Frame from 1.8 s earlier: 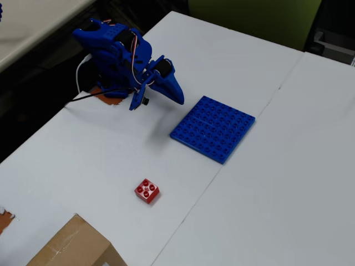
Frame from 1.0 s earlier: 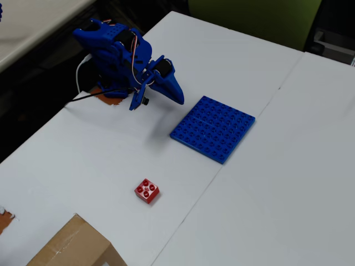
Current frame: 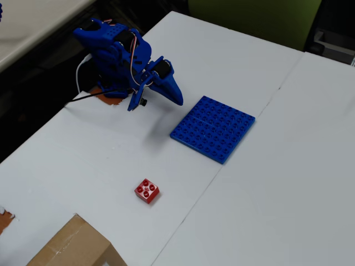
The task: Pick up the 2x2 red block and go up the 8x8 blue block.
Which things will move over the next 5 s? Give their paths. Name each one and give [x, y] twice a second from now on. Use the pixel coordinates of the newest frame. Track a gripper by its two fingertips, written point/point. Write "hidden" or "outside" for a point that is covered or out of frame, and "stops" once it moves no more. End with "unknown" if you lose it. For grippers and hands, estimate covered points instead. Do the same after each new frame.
gripper: [180, 109]/[180, 109] [182, 105]/[182, 105] [180, 92]/[186, 89] [175, 110]/[182, 107] [154, 144]/[158, 141] [147, 175]/[151, 170] [133, 193]/[141, 184] [139, 198]/[151, 186] [140, 199]/[156, 183] [140, 199]/[156, 183] [141, 200]/[153, 187]

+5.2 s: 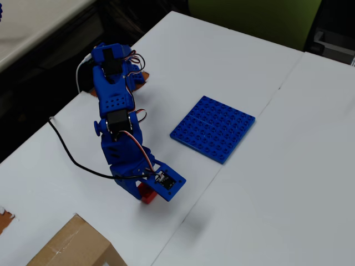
red 2x2 block: [147, 192] [150, 190] [163, 156] [181, 114] [192, 95] [200, 91] [207, 86] [210, 90] [213, 93] [210, 92] [209, 91]
gripper: [141, 200]/[151, 190] [144, 198]/[153, 188] [158, 165]/[166, 155] [186, 121]/[188, 112] [192, 88]/[188, 83] [208, 85]/[198, 81] [214, 90]/[203, 86] [216, 92]/[205, 89] [222, 100]/[211, 96] [215, 96]/[204, 92] [215, 94]/[204, 90]

